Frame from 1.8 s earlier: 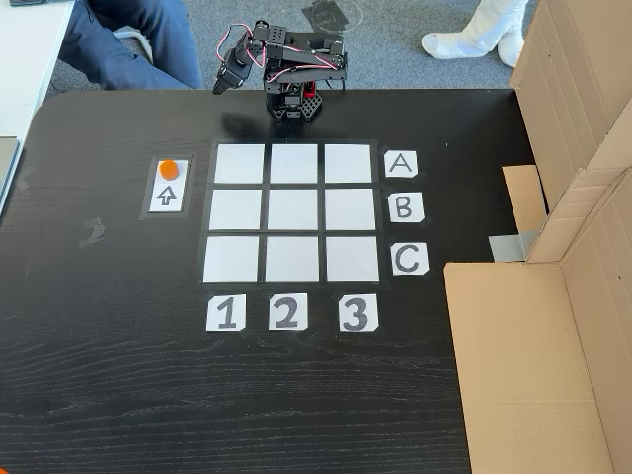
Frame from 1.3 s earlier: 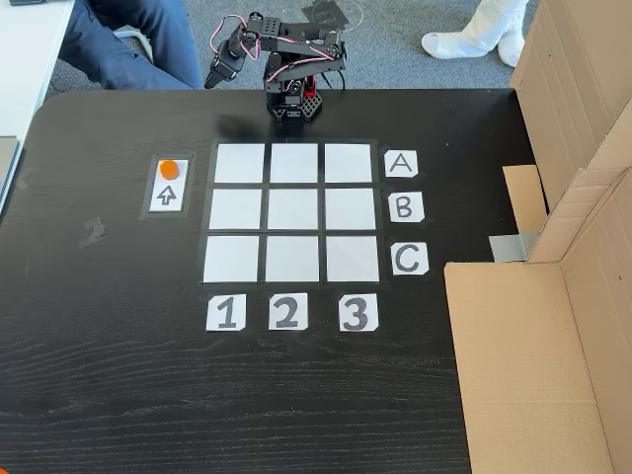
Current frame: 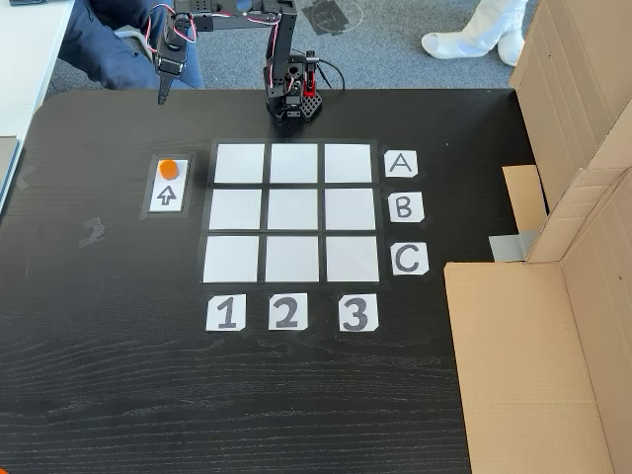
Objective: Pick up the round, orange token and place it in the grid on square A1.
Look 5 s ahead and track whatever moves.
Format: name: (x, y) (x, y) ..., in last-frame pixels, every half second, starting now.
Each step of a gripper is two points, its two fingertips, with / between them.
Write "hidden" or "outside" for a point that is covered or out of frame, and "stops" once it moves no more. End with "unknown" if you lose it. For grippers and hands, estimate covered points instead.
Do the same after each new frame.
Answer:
round orange token: (169, 170) (169, 170) (169, 170) (169, 170) (169, 170) (168, 170) (168, 169) (167, 169) (168, 167) (162, 159) (166, 137)
gripper: (162, 96)/(164, 82) (146, 119)/(146, 105) (157, 147)/(155, 132) (163, 158)/(159, 143) (168, 163)/(161, 149) (166, 166)/(159, 151) (167, 169)/(160, 155) (169, 171)/(162, 156) (170, 171)/(165, 162) (164, 168)/(160, 159) (156, 138)/(152, 129)

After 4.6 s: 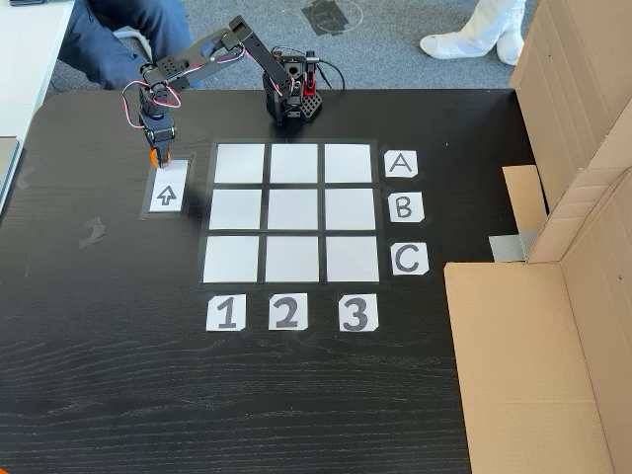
round orange token: (160, 157) (168, 132) (189, 118) (219, 125) (228, 136) (232, 147) (236, 154) stops
gripper: (160, 163)/(156, 154) (159, 131)/(154, 122) (190, 121)/(184, 113) (223, 128)/(216, 120) (230, 141)/(223, 133) (233, 152)/(226, 144) (237, 158)/(230, 151) (238, 160)/(230, 153) (238, 161)/(223, 147) (230, 159)/(210, 139) (186, 136)/(171, 113)

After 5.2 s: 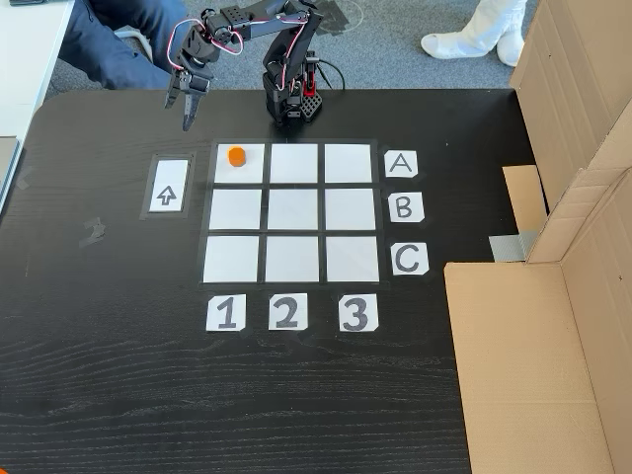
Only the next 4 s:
gripper: (173, 114)/(160, 90) (177, 48)/(176, 24) (191, 39)/(198, 23) (206, 63)/(207, 61) (209, 76)/(209, 76) (210, 85)/(210, 85) stops

